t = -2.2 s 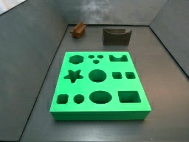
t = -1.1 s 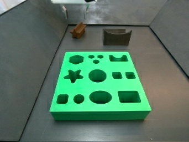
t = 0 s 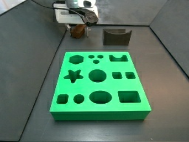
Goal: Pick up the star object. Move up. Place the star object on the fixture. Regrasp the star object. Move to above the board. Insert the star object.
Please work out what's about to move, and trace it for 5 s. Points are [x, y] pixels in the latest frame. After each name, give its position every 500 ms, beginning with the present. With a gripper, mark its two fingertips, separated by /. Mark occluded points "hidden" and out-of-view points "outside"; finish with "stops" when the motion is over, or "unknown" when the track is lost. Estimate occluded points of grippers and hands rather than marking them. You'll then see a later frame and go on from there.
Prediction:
brown star peg: [78, 30] [79, 31] [78, 31] [78, 27] [78, 20] [77, 10] [75, 1] [81, 0] [89, 0] [96, 0] [104, 1]
gripper: [87, 36]/[72, 35] [83, 36]/[76, 35] [83, 36]/[76, 36] [83, 32]/[76, 32] [83, 25]/[76, 25] [82, 16]/[75, 16] [81, 3]/[73, 3] [86, 1]/[77, 1] [94, 1]/[86, 2] [101, 2]/[93, 2] [110, 3]/[101, 4]

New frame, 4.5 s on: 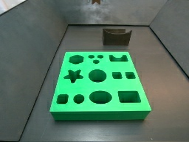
brown star peg: [96, 0] [104, 1] [113, 1] [118, 4] [118, 12] [117, 23] [117, 27] [117, 29] stops
gripper: [101, 2]/[93, 2] [110, 3]/[101, 4] [119, 4]/[109, 4] [126, 4]/[116, 4] [124, 16]/[115, 16] [122, 31]/[114, 31] [122, 33]/[114, 33] [129, 30]/[111, 29] [132, 15]/[112, 15] [135, 3]/[114, 2] [136, 2]/outside

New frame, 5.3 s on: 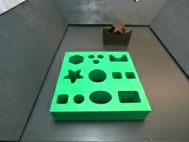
brown star peg: [117, 29] [117, 29] [117, 29] [117, 29] [117, 29] [117, 29] [117, 29] [117, 29] [117, 29] [119, 24] [124, 12]
gripper: [135, 2]/outside [134, 1]/outside outside outside outside [129, 5]/[109, 3] [125, 19]/[107, 18] [124, 29]/[107, 30] [125, 32]/[108, 32] [123, 27]/[115, 27] [130, 12]/[122, 12]

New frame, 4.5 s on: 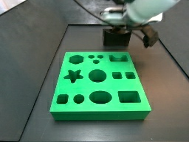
brown star peg: [119, 24] [124, 12] [129, 0] hidden hidden hidden hidden [84, 0] [67, 14] [60, 29] [60, 40]
gripper: [123, 27]/[115, 27] [130, 12]/[122, 12] outside outside outside outside outside outside [73, 9]/[55, 7] [67, 34]/[52, 31] [66, 42]/[52, 38]

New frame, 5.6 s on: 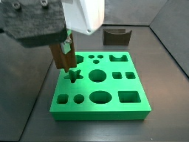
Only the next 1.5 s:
brown star peg: [62, 49] [67, 55] [69, 61] [70, 65]
gripper: [67, 51]/[55, 46] [72, 58]/[61, 53] [76, 64]/[65, 58] [73, 66]/[63, 60]

